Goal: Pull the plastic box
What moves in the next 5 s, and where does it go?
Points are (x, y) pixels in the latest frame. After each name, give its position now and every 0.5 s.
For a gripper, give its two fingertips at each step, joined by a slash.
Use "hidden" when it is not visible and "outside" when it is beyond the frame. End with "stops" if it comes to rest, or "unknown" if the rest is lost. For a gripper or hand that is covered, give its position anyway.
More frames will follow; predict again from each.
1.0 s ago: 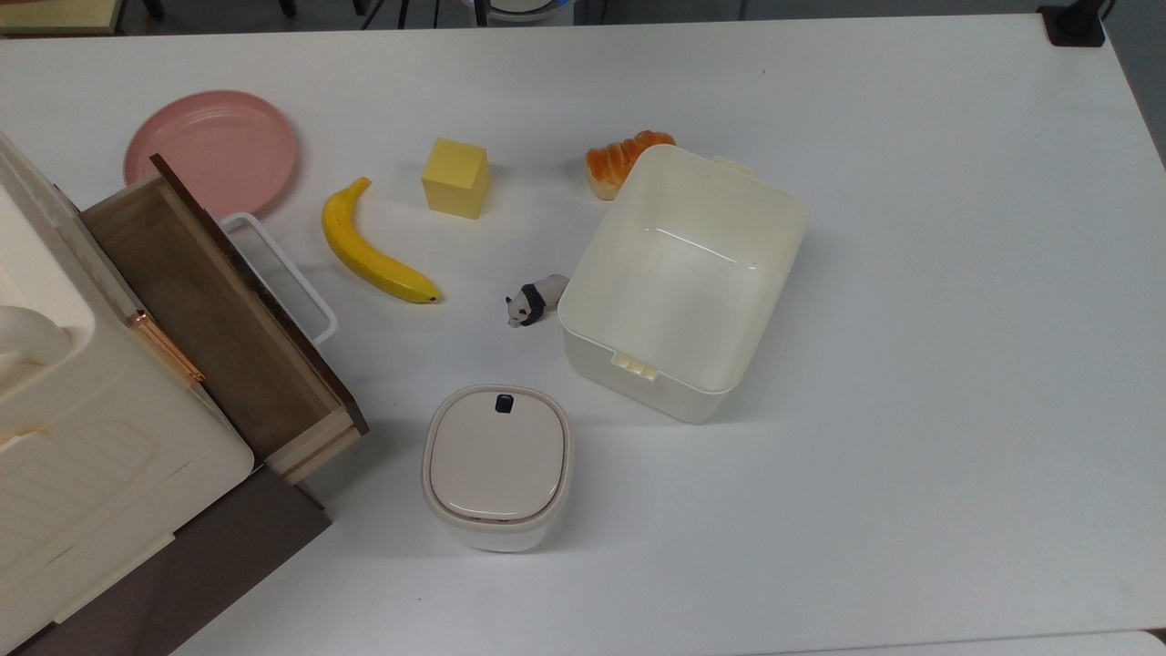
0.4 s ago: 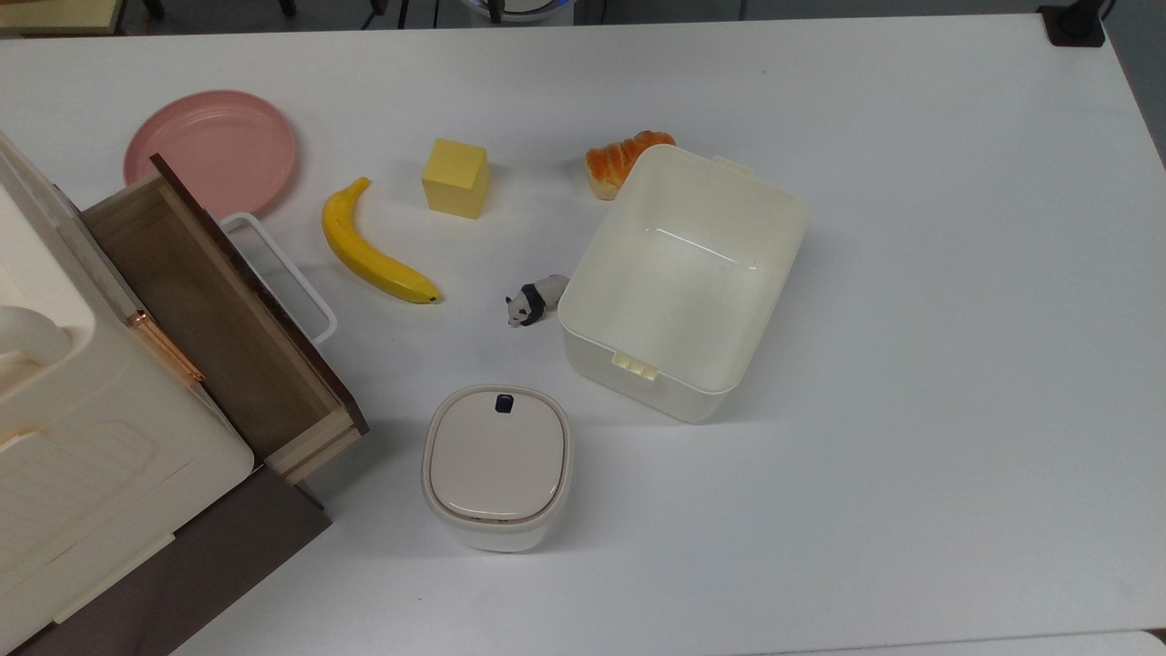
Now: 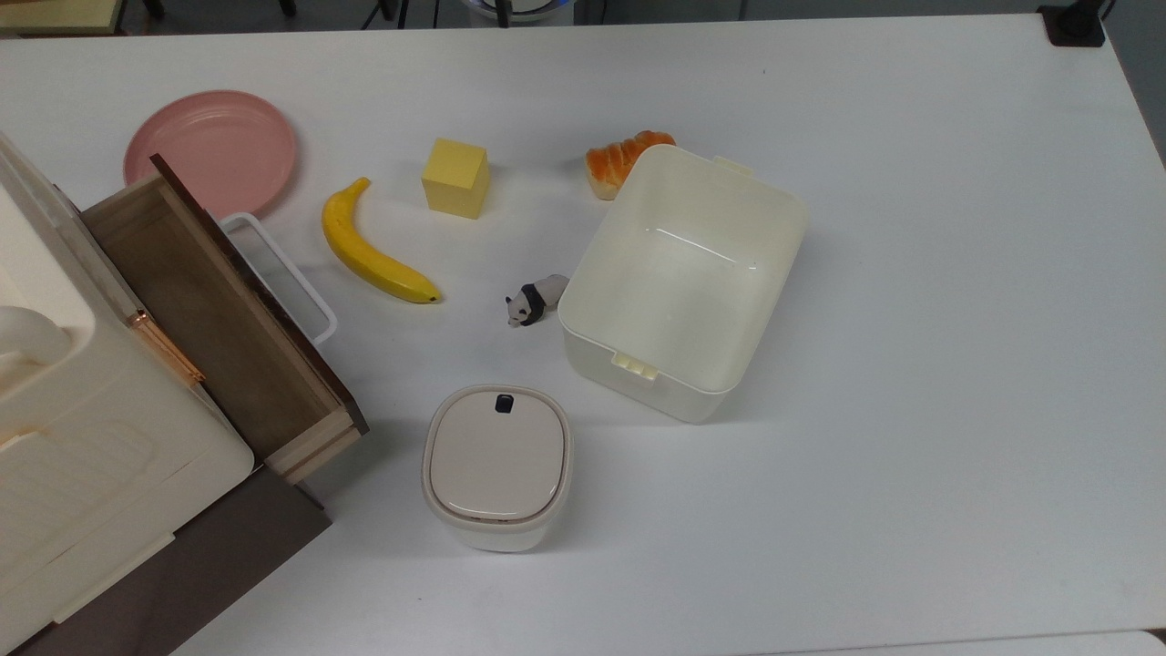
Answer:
gripper: (400, 16)/(503, 22) (444, 24)/(543, 34) (440, 35)/(538, 47) (443, 36)/(541, 48) (445, 51)/(544, 62) (486, 115)/(587, 116) (552, 171)/(633, 127) (612, 234)/(663, 174) (605, 261)/(646, 200) (601, 265)/(639, 203) (593, 267)/(628, 204)

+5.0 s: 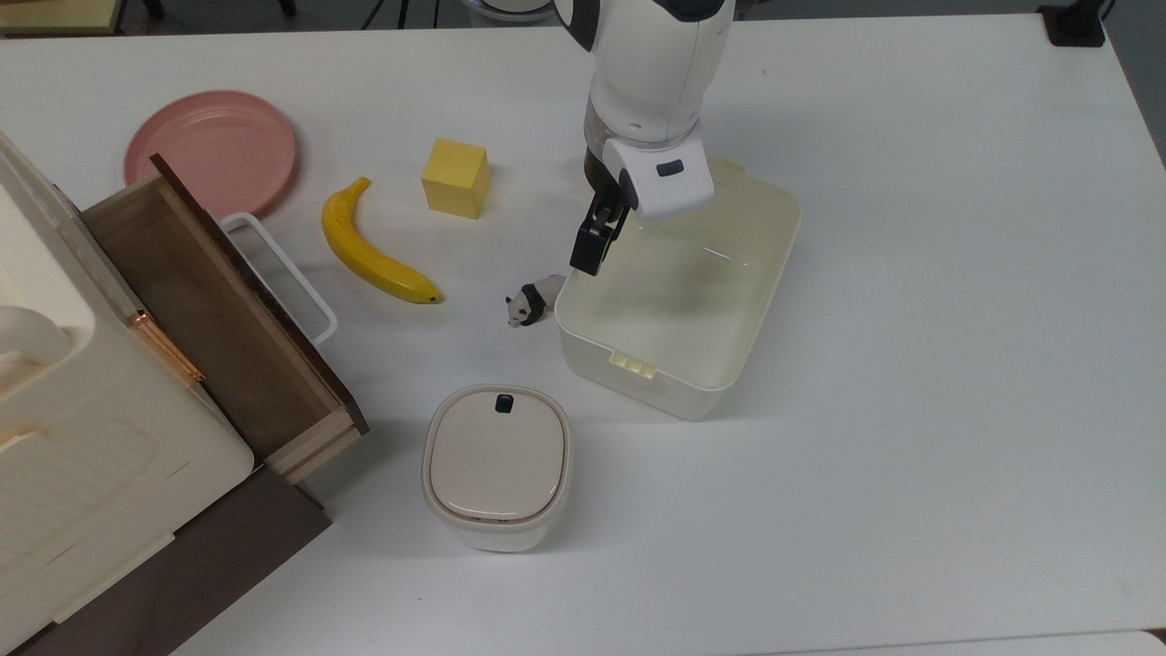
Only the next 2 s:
cream plastic box: (676, 279) (646, 273) (621, 268) stops
small toy panda: (537, 301) (521, 299) (508, 299) stops
gripper: (592, 267)/(625, 204) (554, 269)/(585, 206) (530, 255)/(569, 196) (509, 134)/(597, 112) (405, 35)/(505, 48)

